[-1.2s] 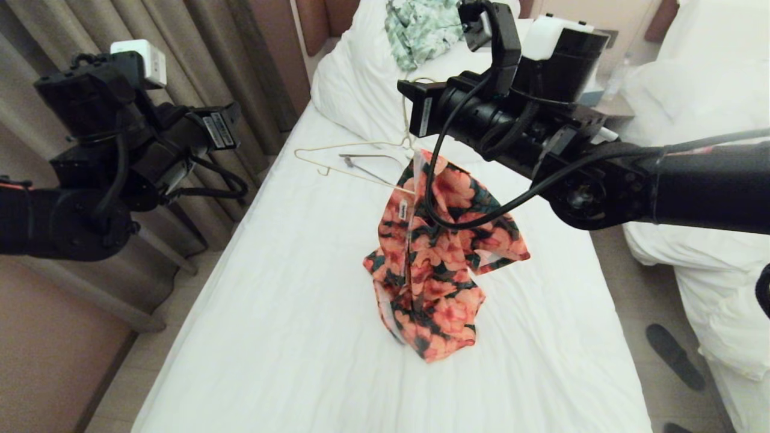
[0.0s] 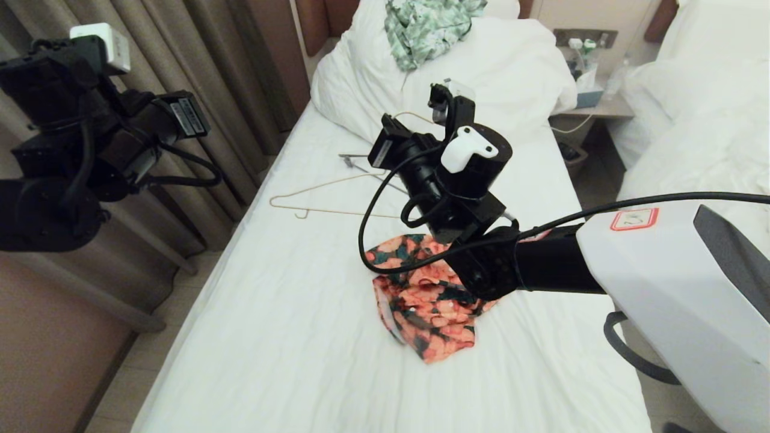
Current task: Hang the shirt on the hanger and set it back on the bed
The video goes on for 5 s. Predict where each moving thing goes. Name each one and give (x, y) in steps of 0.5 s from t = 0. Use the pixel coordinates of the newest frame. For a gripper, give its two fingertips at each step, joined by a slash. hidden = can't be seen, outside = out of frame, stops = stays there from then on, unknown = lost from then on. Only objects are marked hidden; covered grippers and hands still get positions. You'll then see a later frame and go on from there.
thin gold wire hanger: (387, 190) (423, 231) (460, 272) (448, 275) stops
robot's left gripper: (185, 97)/(186, 97) (179, 92)/(180, 92) (169, 82)/(171, 82) (155, 68)/(156, 67) (139, 66)/(140, 66) (84, 127)/(86, 127) outside outside outside outside outside
robot's right gripper: (374, 113)/(375, 113) (418, 195)/(419, 195) (435, 243)/(437, 243) (426, 254)/(454, 249) (441, 261)/(472, 255) (497, 277)/(498, 277) (590, 296)/(591, 296) outside outside outside outside

